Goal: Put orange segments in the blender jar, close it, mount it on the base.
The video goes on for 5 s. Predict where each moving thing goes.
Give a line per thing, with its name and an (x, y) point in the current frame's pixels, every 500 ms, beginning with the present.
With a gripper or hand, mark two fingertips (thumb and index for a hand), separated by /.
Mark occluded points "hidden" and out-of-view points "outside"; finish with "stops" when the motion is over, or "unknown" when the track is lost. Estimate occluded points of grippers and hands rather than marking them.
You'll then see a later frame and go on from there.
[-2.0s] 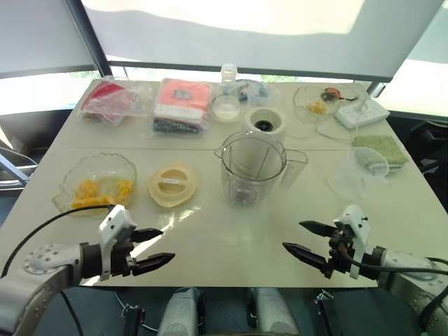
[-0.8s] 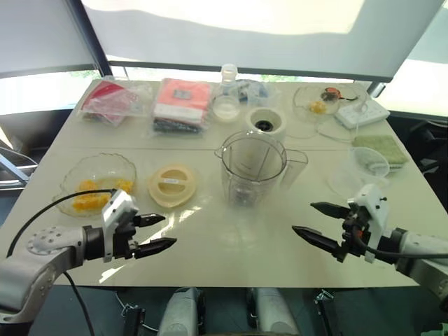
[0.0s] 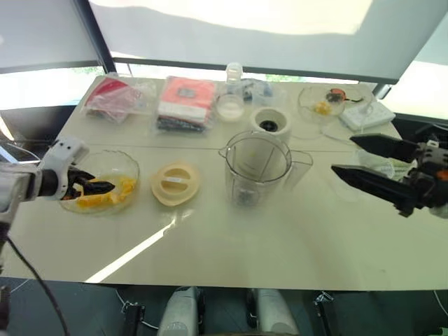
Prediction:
orange segment: (126, 190) (127, 189) (128, 189) (132, 188) (132, 188) (132, 194) (121, 186) (102, 165) (119, 129) (181, 93) (250, 114)
left gripper: (115, 186)/(96, 177) (132, 185)/(120, 178) (135, 187)/(127, 182) (141, 188)/(133, 183) (139, 189)/(134, 184) (139, 192)/(137, 189) (122, 176)/(120, 173) (107, 159)/(105, 155) (122, 119)/(120, 116) (187, 85)/(184, 80) (258, 104)/(256, 98)
right gripper: (330, 167)/(349, 138) (311, 162)/(330, 137) (307, 161)/(325, 137) (303, 161)/(323, 136) (306, 204)/(317, 165) (299, 204)/(311, 164) (296, 205)/(307, 165) (294, 200)/(304, 163) (299, 195)/(312, 163) (302, 193)/(321, 165) (305, 197)/(330, 171)

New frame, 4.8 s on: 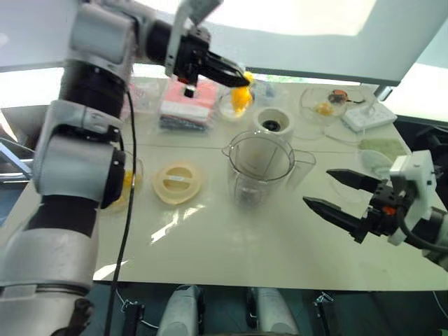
orange segment: (242, 94) (262, 144) (257, 162) (253, 176) stops
clear plastic measuring cup: (363, 175) (365, 176) (364, 175) (362, 175) (359, 174) (359, 173) (363, 164) (370, 150) (373, 114) (324, 93) (293, 99)
left gripper: (249, 83)/(247, 78) (270, 136)/(270, 129) (251, 144)/(249, 127) (232, 161)/(229, 134) (225, 183)/(218, 157) (223, 185)/(213, 160) (215, 182)/(205, 158) (202, 181)/(192, 157) (190, 177)/(180, 154) (185, 173)/(176, 151) (186, 173)/(177, 151)
right gripper: (302, 197)/(326, 171) (309, 197)/(336, 172) (328, 203)/(363, 189) (354, 206)/(392, 202) (372, 193)/(401, 190) (375, 183)/(395, 181) (385, 169)/(397, 168) (395, 151)/(404, 149) (402, 115)/(409, 112) (358, 77)/(361, 71) (317, 72)/(321, 66)

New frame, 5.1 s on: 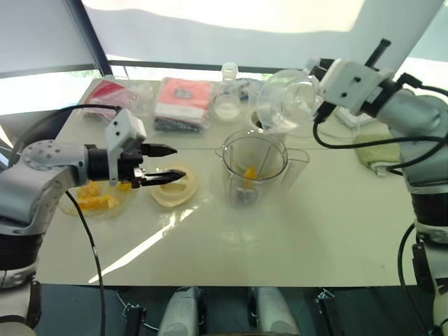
clear plastic measuring cup: (288, 101) (279, 113) (282, 112) (289, 105) (302, 91) (380, 92) (387, 150) (365, 170) (359, 169) (360, 170) (365, 174)
left gripper: (186, 174)/(178, 151) (188, 173)/(179, 150) (189, 172)/(180, 150) (189, 172)/(180, 149) (190, 169)/(181, 148) (198, 170)/(189, 147) (204, 171)/(195, 148) (204, 172)/(195, 150) (206, 173)/(196, 150) (186, 169)/(176, 148) (178, 176)/(177, 156)
right gripper: (310, 72)/(314, 66) (295, 73)/(293, 66) (298, 72)/(295, 65) (308, 69)/(310, 63) (331, 62)/(336, 56) (412, 91)/(419, 87) (413, 154)/(420, 152) (385, 171)/(392, 170) (370, 183)/(397, 178) (377, 197)/(405, 199) (338, 240)/(365, 233)

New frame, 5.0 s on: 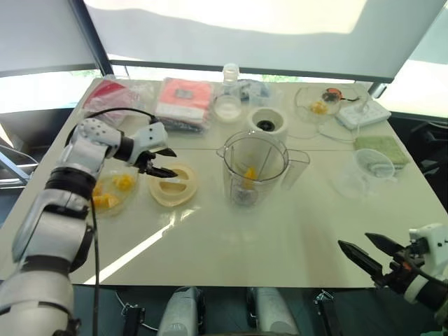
cream blender lid: (174, 185) (175, 185) (176, 185) (186, 151) (222, 86) (271, 103) (266, 135) (262, 151) (259, 155) (254, 158) (254, 159)
left gripper: (178, 176)/(177, 156) (175, 183)/(177, 167) (175, 186)/(175, 178) (184, 154)/(184, 146) (217, 92)/(216, 82) (262, 108)/(264, 96) (259, 137)/(263, 127) (256, 152)/(261, 143) (253, 156)/(258, 147) (248, 158)/(254, 149) (248, 159)/(254, 150)
right gripper: (338, 240)/(365, 233) (317, 232)/(344, 223) (302, 224)/(329, 212) (302, 219)/(328, 208) (302, 215)/(327, 206) (300, 210)/(326, 204) (301, 201)/(331, 192) (302, 199)/(335, 188) (302, 197)/(336, 183) (285, 187)/(314, 175) (282, 178)/(306, 171)

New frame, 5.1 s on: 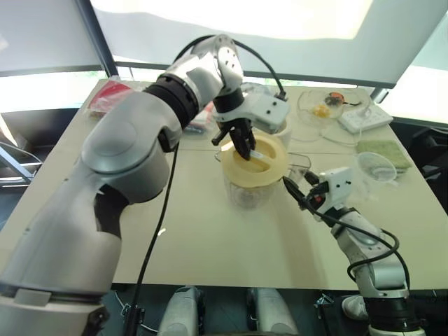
orange segment: hidden hidden hidden hidden (250, 192) (251, 193) (253, 192) (258, 188) (288, 149) (294, 103) (282, 93)
cream blender lid: (254, 159) (254, 160) (253, 164) (252, 169) (252, 169) (254, 169) (258, 167) (271, 163) (305, 105) (310, 37) (298, 24)
clear blender jar: (253, 173) (253, 174) (252, 177) (251, 181) (252, 183) (253, 183) (257, 181) (267, 178) (298, 135) (303, 81) (291, 72)
left gripper: (249, 160)/(254, 150) (249, 161)/(254, 151) (247, 165)/(250, 155) (246, 169)/(248, 159) (249, 170)/(250, 161) (253, 173)/(253, 159) (250, 153)/(244, 133) (237, 95)/(221, 76) (219, 170)/(205, 154) (221, 181)/(206, 165) (217, 185)/(202, 169)
right gripper: (283, 176)/(305, 170) (283, 177)/(295, 172) (281, 179)/(292, 174) (280, 181)/(292, 176) (281, 182)/(292, 177) (283, 181)/(294, 177) (286, 180)/(298, 175) (296, 179)/(307, 173) (333, 135)/(341, 130) (338, 77)/(342, 72) (325, 66)/(329, 61)
human hand: outside outside outside outside outside outside outside (426, 137)/(419, 134) (414, 135)/(408, 130) outside outside

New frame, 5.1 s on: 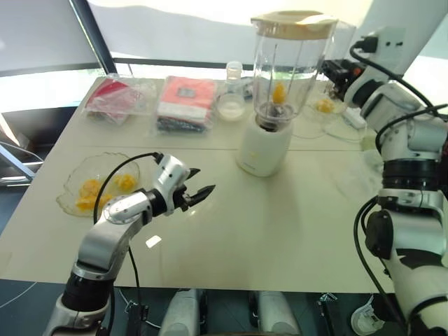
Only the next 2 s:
orange segment: (279, 93) (276, 99) (277, 101) stops
cream blender lid: (295, 24) (290, 40) (290, 46) (290, 51) (289, 51)
clear blender jar: (288, 73) (283, 82) (284, 86) stops
right gripper: (321, 66)/(326, 62) (318, 75)/(326, 71) (318, 79)/(328, 75) (317, 84)/(333, 79) (313, 88)/(339, 79)

